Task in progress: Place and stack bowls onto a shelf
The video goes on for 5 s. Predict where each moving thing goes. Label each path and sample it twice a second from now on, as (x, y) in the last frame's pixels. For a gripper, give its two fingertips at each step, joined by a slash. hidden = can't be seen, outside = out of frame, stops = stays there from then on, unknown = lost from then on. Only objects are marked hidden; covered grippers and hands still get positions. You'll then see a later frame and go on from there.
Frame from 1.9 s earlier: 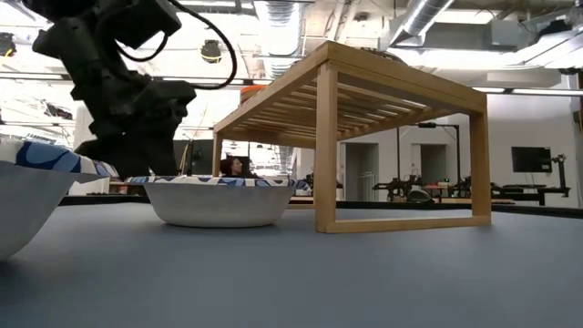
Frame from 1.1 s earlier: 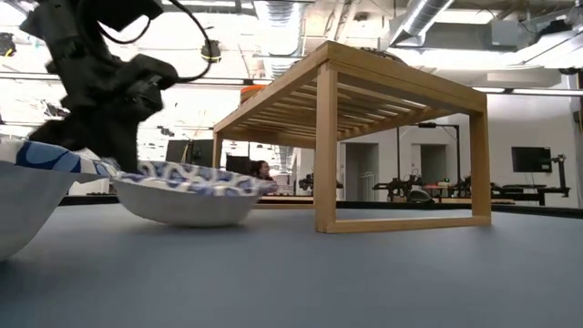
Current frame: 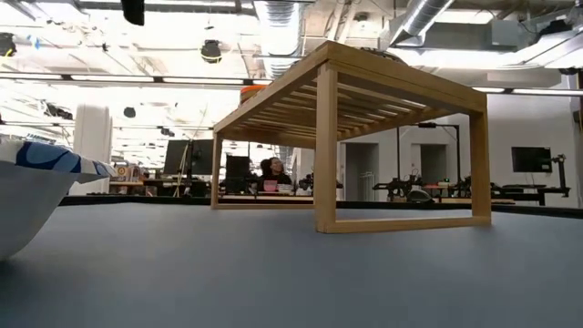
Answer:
white paper bowl with blue pattern: hidden hidden (332, 2) (332, 27) (347, 47) (352, 50) (351, 58) (350, 64) stops
robot's left gripper: outside outside outside (289, 33)/(289, 33) (301, 52)/(301, 52) (306, 51)/(309, 48) (298, 55)/(310, 41) (274, 22)/outside (124, 21)/outside (53, 84)/(27, 50) (2, 113)/outside

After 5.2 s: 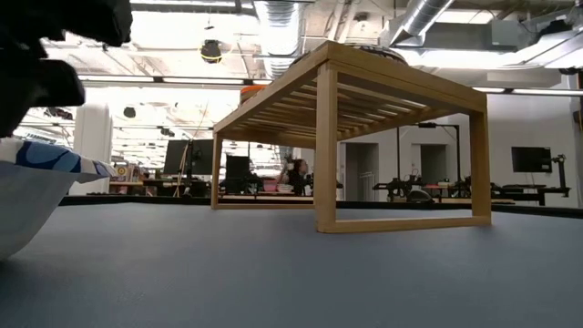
white paper bowl with blue pattern: (9, 195) (19, 181) (30, 167) (28, 178) (24, 195) (19, 204) (133, 50) (223, 14) (299, 18) (345, 26) (348, 41)
robot's left gripper: outside (2, 153)/outside outside (11, 161)/outside (53, 191)/(22, 174) (33, 180)/(33, 180) (86, 58)/(86, 58) outside outside (294, 37)/(294, 37) (297, 48)/(301, 44)

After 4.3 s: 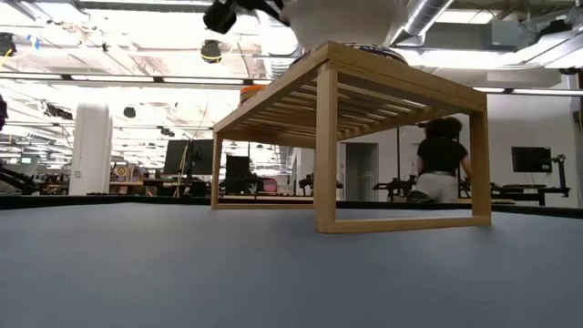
white paper bowl with blue pattern: (344, 20) (347, 35) (349, 49) (351, 61) stops
robot's left gripper: (290, 20)/(290, 20) (298, 42)/(298, 42) (296, 50)/(307, 38) outside outside outside outside (154, 11)/outside (152, 71)/(143, 52) (160, 94)/(156, 79) (159, 101)/(156, 85)
robot's right gripper: outside outside outside outside outside outside outside (490, 12)/(489, 15) (480, 50)/(479, 52) (472, 76)/(471, 78) (472, 77)/(471, 79)

